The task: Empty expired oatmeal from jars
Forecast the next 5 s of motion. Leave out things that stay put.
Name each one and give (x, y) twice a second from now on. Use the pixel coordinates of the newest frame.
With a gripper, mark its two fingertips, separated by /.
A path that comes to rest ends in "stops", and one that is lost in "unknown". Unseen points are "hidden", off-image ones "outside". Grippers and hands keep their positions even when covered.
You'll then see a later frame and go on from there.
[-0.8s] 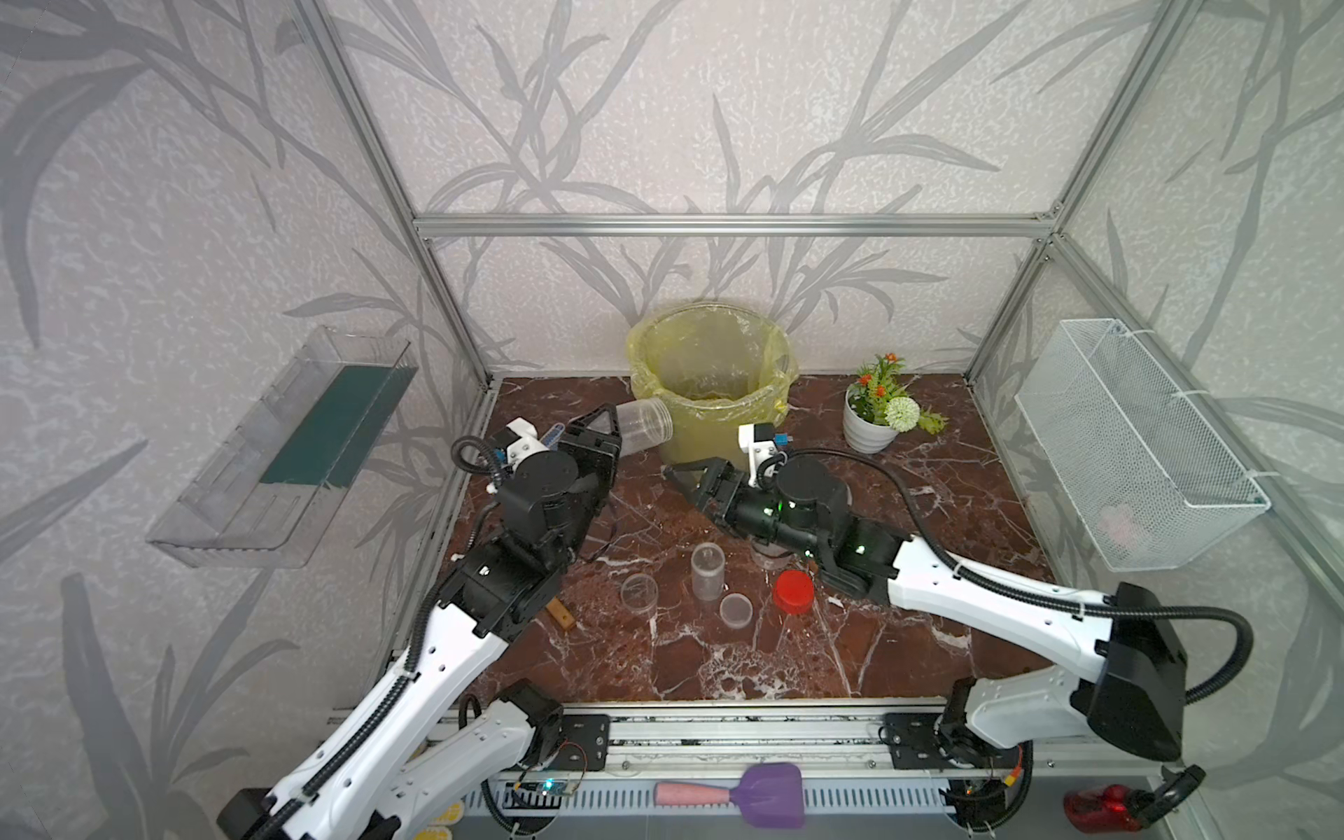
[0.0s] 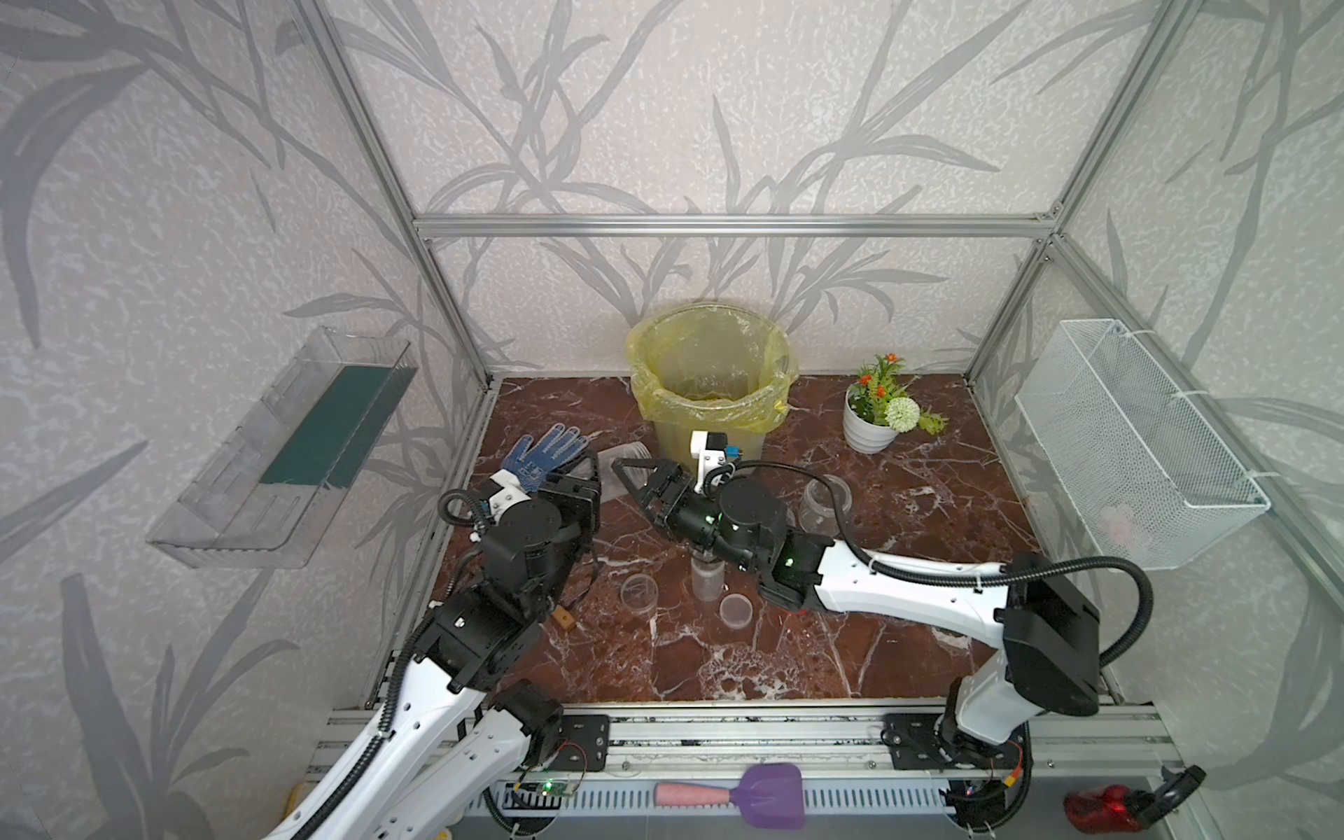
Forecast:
clear plastic jar: (622, 468) (619, 470) (624, 490) (628, 510) (628, 528) (621, 539) (610, 535) stops
left gripper: (592, 449)/(603, 496) (596, 449)/(603, 496) (580, 469)/(594, 511) (563, 489)/(586, 525) (545, 512)/(574, 545) (531, 534)/(562, 565) (536, 535)/(566, 568) (538, 536)/(567, 569) (542, 535)/(572, 568) (556, 503)/(584, 530) (535, 491)/(566, 506)
right gripper: (615, 462)/(638, 504) (609, 443)/(636, 491) (611, 465)/(638, 501) (612, 486)/(640, 511) (609, 513)/(636, 534) (598, 540)/(625, 563) (589, 543)/(615, 566) (589, 551)/(616, 575) (598, 552)/(623, 580) (680, 519)/(700, 554) (854, 504)/(864, 531)

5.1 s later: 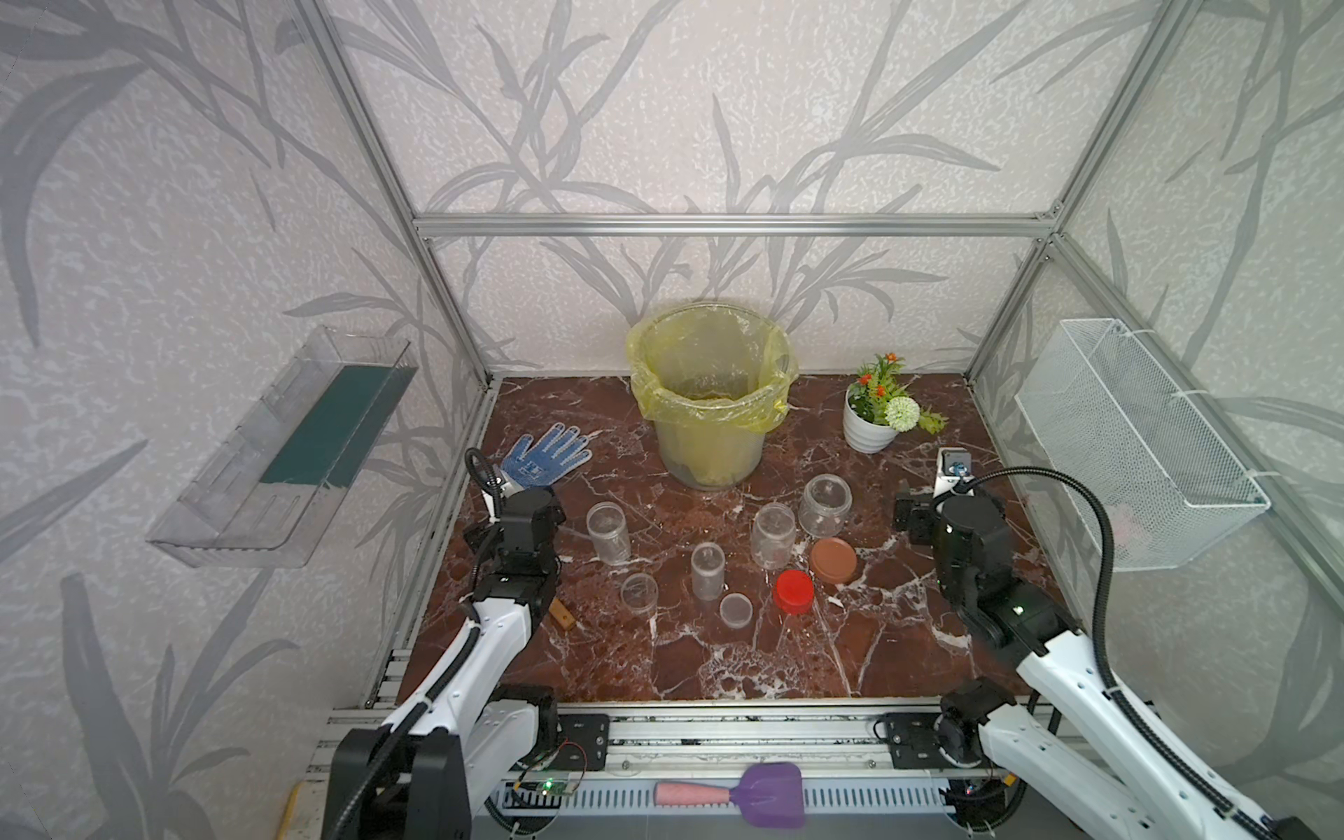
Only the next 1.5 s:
left gripper: (529, 489)/(561, 502) (539, 500)/(570, 499) (550, 506)/(580, 498) (554, 493)/(584, 485)
right gripper: (893, 502)/(901, 527) (883, 511)/(891, 539) (871, 512)/(882, 544) (861, 504)/(867, 531)

